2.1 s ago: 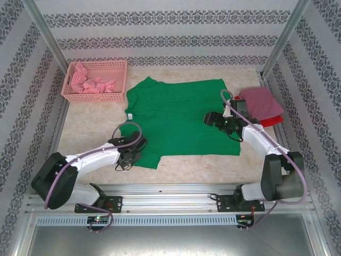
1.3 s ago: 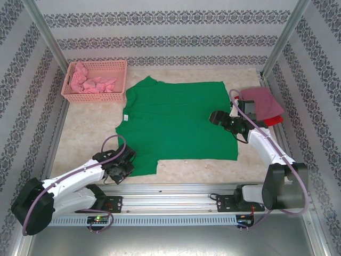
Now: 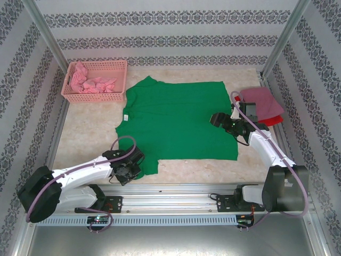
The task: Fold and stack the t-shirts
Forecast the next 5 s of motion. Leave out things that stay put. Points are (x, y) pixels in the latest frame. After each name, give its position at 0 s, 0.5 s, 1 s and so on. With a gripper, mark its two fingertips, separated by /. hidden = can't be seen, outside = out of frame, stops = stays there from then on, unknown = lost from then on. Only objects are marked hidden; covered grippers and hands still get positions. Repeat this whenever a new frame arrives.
robot's left gripper: (134, 177)/(134, 177) (130, 174)/(135, 171) (120, 166)/(126, 159) (124, 165)/(128, 159) (126, 163)/(126, 163) (123, 165)/(128, 159) (125, 168)/(131, 161) (125, 169)/(128, 166) (126, 167)/(126, 167) (128, 162)/(128, 162) (128, 161)/(128, 161)
robot's right gripper: (212, 120)/(224, 126) (212, 120)/(224, 126) (211, 118)/(223, 124) (211, 118)/(223, 124) (213, 118)/(224, 124) (216, 120)/(228, 126) (216, 120)/(228, 127) (216, 121)/(228, 127) (224, 140)/(236, 149) (230, 155)/(237, 161) (230, 157)/(235, 162)

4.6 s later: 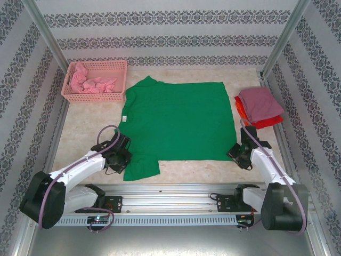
green t-shirt: (174, 125) (173, 125) (173, 125) (174, 121) (176, 116) (177, 111) stops
robot's left gripper: (128, 162)/(128, 162) (128, 161)/(128, 161) (128, 159)/(128, 159) (126, 142)/(126, 142) (122, 129)/(122, 129) (125, 117)/(125, 117) (129, 110)/(129, 110) (128, 109)/(128, 109) (129, 107)/(129, 107) (129, 109)/(133, 106) (127, 111)/(141, 101)
robot's right gripper: (230, 156)/(237, 162) (230, 157)/(235, 162) (235, 158)/(235, 158) (237, 149)/(237, 149) (237, 135)/(237, 135) (235, 126)/(235, 126) (233, 121)/(233, 121) (231, 116)/(231, 116) (230, 116)/(230, 116) (228, 114)/(232, 117) (214, 106)/(226, 112)

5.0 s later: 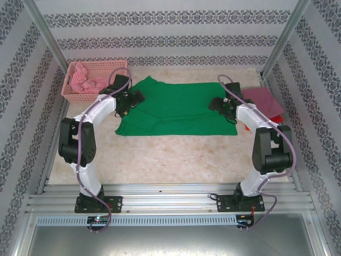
green t-shirt: (177, 109) (176, 114) (173, 125) (173, 127) (173, 127) (174, 127) (176, 127) stops
robot's left gripper: (127, 111)/(141, 101) (130, 129)/(143, 119) (122, 147)/(135, 135) (124, 114)/(139, 103) (128, 107)/(143, 98) (128, 106)/(143, 97) (129, 104)/(143, 95) (135, 90)/(145, 85) (134, 98)/(143, 96) (136, 99)/(138, 99) (138, 99)/(138, 99)
robot's right gripper: (213, 106)/(226, 112) (206, 119)/(218, 125) (209, 135)/(221, 141) (201, 112)/(213, 117) (207, 114)/(216, 120) (209, 118)/(220, 121) (219, 122)/(231, 123) (213, 112)/(226, 113) (213, 113)/(226, 115) (214, 114)/(226, 116) (224, 105)/(234, 109)

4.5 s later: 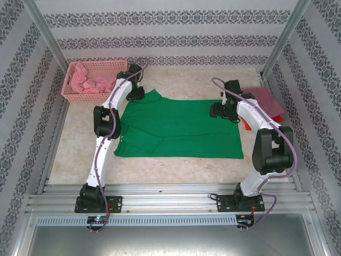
green t-shirt: (179, 127) (179, 127) (179, 127) (179, 127) (179, 127) (179, 127) (179, 128) (178, 131) (178, 135) (178, 137) (179, 139)
robot's left gripper: (136, 99)/(139, 99) (138, 99)/(138, 99) (138, 100)/(138, 100) (139, 101)/(139, 101) (139, 101)/(139, 101) (137, 91)/(137, 91) (136, 92)/(136, 92) (133, 102)/(133, 102) (130, 107)/(130, 107) (128, 114)/(128, 114) (125, 132)/(125, 132)
robot's right gripper: (214, 114)/(226, 116) (224, 106)/(234, 110) (225, 96)/(232, 99) (224, 98)/(230, 101) (228, 101)/(228, 101) (225, 100)/(225, 100) (231, 98)/(231, 98) (235, 112)/(235, 112) (239, 122)/(239, 122) (241, 124)/(241, 124) (239, 132)/(239, 132)

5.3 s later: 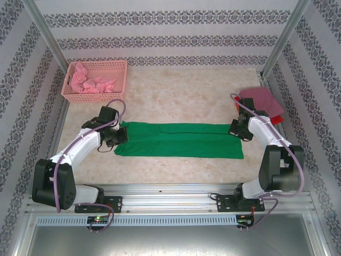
green t-shirt: (179, 140) (179, 140) (179, 140) (180, 140) (185, 136) (182, 130) (176, 131) (177, 130) (181, 127) (186, 124) (187, 122)
robot's left gripper: (126, 140)/(126, 140) (126, 144)/(126, 144) (120, 143)/(135, 138) (135, 139)/(140, 137) (143, 121)/(148, 119) (148, 97)/(161, 95) (150, 92)/(164, 89) (130, 85)/(147, 82) (112, 113)/(131, 109) (136, 119)/(153, 120) (187, 139)/(192, 153)
robot's right gripper: (238, 135)/(238, 135) (237, 138)/(237, 138) (229, 125)/(241, 130) (199, 127)/(209, 129) (204, 134)/(213, 136) (191, 140)/(200, 142) (178, 139)/(189, 140) (175, 97)/(191, 99) (146, 99)/(158, 103) (171, 85)/(181, 92) (181, 87)/(191, 94)

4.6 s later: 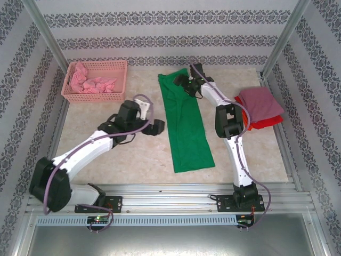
green t-shirt: (186, 123) (187, 122) (187, 121) (182, 120) (180, 119) (180, 119) (180, 120) (181, 120) (181, 116) (181, 108) (181, 108)
robot's left gripper: (147, 119)/(163, 124) (189, 142)/(192, 156) (184, 146)/(184, 161) (175, 144)/(177, 160) (149, 124)/(159, 136) (138, 123)/(149, 137) (136, 126)/(148, 139) (138, 127)/(149, 140) (136, 123)/(147, 140) (136, 126)/(146, 142) (138, 126)/(147, 142)
robot's right gripper: (176, 83)/(186, 91) (182, 87)/(193, 95) (200, 89)/(212, 95) (201, 107)/(216, 106) (179, 152)/(186, 134) (178, 168)/(179, 158) (179, 169)/(179, 160) (182, 163)/(182, 163) (181, 143)/(181, 143) (183, 118)/(183, 118) (181, 109)/(181, 109)

